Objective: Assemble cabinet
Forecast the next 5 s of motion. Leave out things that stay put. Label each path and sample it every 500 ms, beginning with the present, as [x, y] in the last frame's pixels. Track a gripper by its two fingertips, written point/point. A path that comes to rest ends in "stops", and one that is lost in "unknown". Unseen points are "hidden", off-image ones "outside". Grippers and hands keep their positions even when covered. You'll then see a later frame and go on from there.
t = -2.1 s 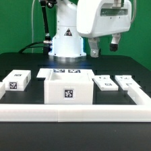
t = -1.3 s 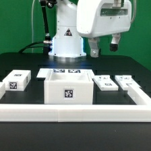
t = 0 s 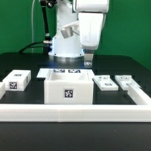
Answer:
white cabinet body: [69, 87] [69, 87] [69, 87] [69, 87] [69, 87] [69, 87] [67, 85] [65, 84] [64, 85] [76, 89] [88, 92]
gripper: [88, 67]/[87, 62] [87, 67]/[86, 62] [81, 69]/[82, 64] [79, 72]/[80, 65] [78, 80]/[79, 72] [77, 85]/[78, 76] [77, 83]/[78, 78] [77, 81]/[77, 80] [77, 81]/[77, 80] [82, 85]/[82, 85] [92, 87]/[92, 87]

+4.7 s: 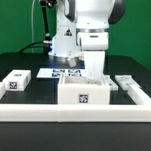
white cabinet body: [84, 91] [91, 92] [104, 93] [115, 94] stops
gripper: [90, 87]/[90, 87] [92, 87]/[92, 87] [107, 89]/[106, 89] [120, 91]/[119, 90] [119, 92]/[119, 91] [120, 94]/[118, 89] [121, 97]/[116, 87] [120, 90]/[115, 80] [121, 73]/[117, 66] [121, 73]/[117, 67] [123, 76]/[120, 69]

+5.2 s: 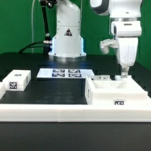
white cabinet door: [128, 83] [128, 83] [128, 83] [128, 83] [129, 83] [124, 78] [114, 72] [113, 72] [114, 72] [116, 73] [117, 74]
gripper: [125, 77]/[121, 70] [130, 79]/[126, 72] [128, 83]/[125, 75] [126, 81]/[125, 78] [126, 80]/[126, 80] [124, 73]/[123, 73] [110, 68]/[110, 68] [111, 68]/[111, 68] [112, 68]/[111, 68] [113, 69]/[113, 68] [114, 71]/[113, 70]

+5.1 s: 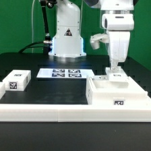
white cabinet door: [117, 74] [119, 76] [121, 80] [123, 82] [125, 85] stops
gripper: [114, 71]/[113, 70] [116, 73]/[116, 72] [117, 75]/[116, 74] [118, 77]/[118, 76] [122, 82]/[121, 81] [122, 82]/[121, 81] [123, 85]/[120, 80] [124, 87]/[119, 78] [119, 72]/[115, 65] [114, 70]/[112, 64] [114, 71]/[110, 65]

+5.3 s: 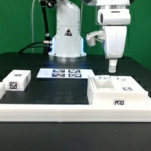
white cabinet door: [106, 83] [106, 83] [106, 83] [106, 83] [106, 83] [106, 83] [106, 83] [106, 83] [106, 83] [104, 82] [99, 76]
gripper: [112, 71]/[109, 65] [111, 72]/[108, 66] [110, 76]/[107, 69] [110, 79]/[107, 72] [110, 81]/[107, 74] [110, 82]/[107, 74] [108, 84]/[106, 76] [108, 84]/[106, 78] [106, 82]/[106, 81] [107, 81]/[107, 80] [103, 71]/[103, 71]

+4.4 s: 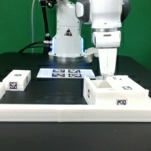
white cabinet door: [105, 84] [100, 77] [96, 71] [97, 72] [98, 73] [98, 74] [98, 75] [100, 77] [101, 79] [103, 81] [105, 85]
gripper: [107, 82]/[106, 81] [105, 73]/[105, 72] [98, 69]/[98, 68] [100, 68]/[100, 68] [100, 70]/[100, 70] [99, 71]/[99, 71] [99, 72]/[98, 72] [100, 75]/[100, 74] [102, 77]/[101, 76] [102, 78]/[102, 77] [106, 83]/[106, 83]

